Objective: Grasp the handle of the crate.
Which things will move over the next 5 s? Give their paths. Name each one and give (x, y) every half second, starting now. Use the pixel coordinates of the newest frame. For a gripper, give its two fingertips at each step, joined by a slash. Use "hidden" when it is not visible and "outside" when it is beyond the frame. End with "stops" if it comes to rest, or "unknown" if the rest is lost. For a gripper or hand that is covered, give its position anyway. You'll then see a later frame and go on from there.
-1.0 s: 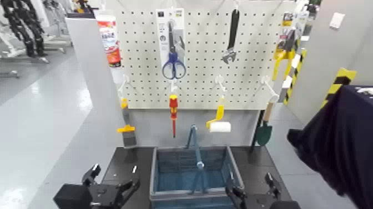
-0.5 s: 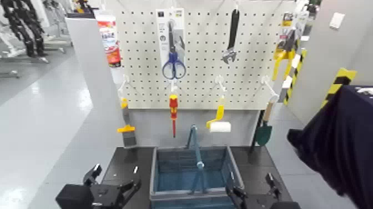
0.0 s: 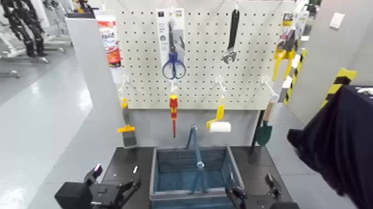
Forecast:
robot's left gripper: (101, 169)/(138, 170) (105, 164)/(139, 166) (116, 159)/(143, 157) (135, 157)/(152, 148) (154, 152)/(163, 140) (165, 149)/(169, 132) (178, 153)/(181, 133) (186, 154)/(188, 132) (193, 151)/(194, 129) (201, 146)/(202, 131) (203, 141)/(203, 139)
robot's right gripper: (230, 178)/(267, 177) (230, 178)/(267, 177) (230, 178)/(267, 178) (230, 178)/(267, 178) (230, 178)/(267, 178) (230, 178)/(267, 178) (229, 177)/(265, 177) (226, 176)/(263, 176) (225, 174)/(262, 174) stops

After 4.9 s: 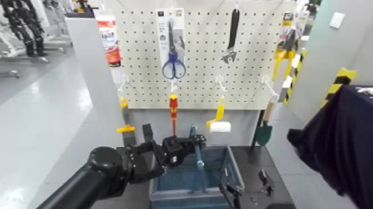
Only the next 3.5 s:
blue-gray crate with handle: (195, 174) (194, 174) (194, 177) (195, 180) (191, 187) (192, 192) (191, 197) (189, 199)
robot's left gripper: (203, 141)/(203, 138) (205, 142)/(205, 142) (209, 146)/(209, 146) (208, 150)/(208, 149) (207, 161)/(207, 160) (210, 170)/(210, 169) (211, 179)/(211, 178) (211, 184)/(211, 183)

